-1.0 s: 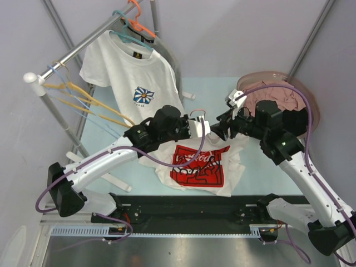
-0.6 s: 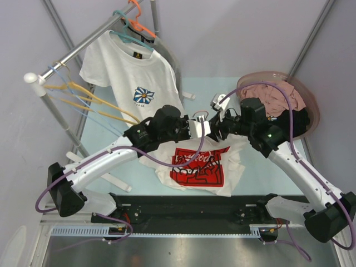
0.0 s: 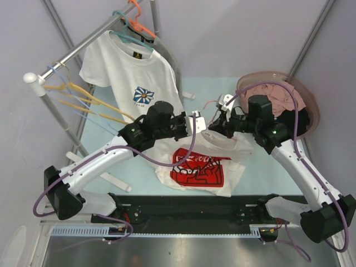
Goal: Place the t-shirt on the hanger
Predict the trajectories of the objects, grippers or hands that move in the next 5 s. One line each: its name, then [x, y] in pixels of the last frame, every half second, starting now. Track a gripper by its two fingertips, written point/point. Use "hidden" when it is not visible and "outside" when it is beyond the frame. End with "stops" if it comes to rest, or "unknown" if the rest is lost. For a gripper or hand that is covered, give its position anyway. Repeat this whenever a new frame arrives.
white Coca-Cola t-shirt: [198, 159] [200, 155] [199, 151] [191, 148] [181, 139] [169, 125] [163, 113] [147, 108] [142, 106] [142, 107] [142, 111]
pink wire hanger: [210, 126] [212, 120] [207, 110] [189, 110] [179, 103] [166, 85] [140, 57] [119, 47] [112, 43] [115, 50] [116, 55]
robot's left gripper: [194, 125]/[194, 125] [178, 112]/[182, 122] [192, 114]/[201, 128] [201, 128]/[210, 138] [202, 126]/[202, 126] [194, 105]/[194, 105] [173, 67]/[173, 67] [150, 47]/[150, 47] [141, 41]/[141, 41] [142, 48]/[142, 48] [141, 59]/[146, 40]
robot's right gripper: [210, 126]/[210, 126] [216, 121]/[216, 121] [205, 113]/[205, 113] [186, 115]/[186, 115] [179, 107]/[179, 107] [176, 91]/[191, 81] [204, 74]/[222, 68] [207, 75]/[226, 69] [205, 71]/[224, 64] stops

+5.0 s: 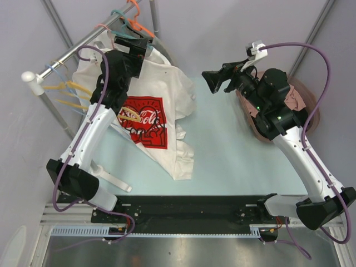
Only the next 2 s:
robot's left gripper: [141, 59]/[146, 40] [131, 64]/[139, 46] [134, 63]/[150, 54] [197, 86]/[213, 102] [191, 123]/[204, 137]
robot's right gripper: [204, 72]/[223, 64] [201, 74]/[220, 67] [200, 78]/[219, 69] [212, 85]/[232, 76] [243, 114]/[262, 110]

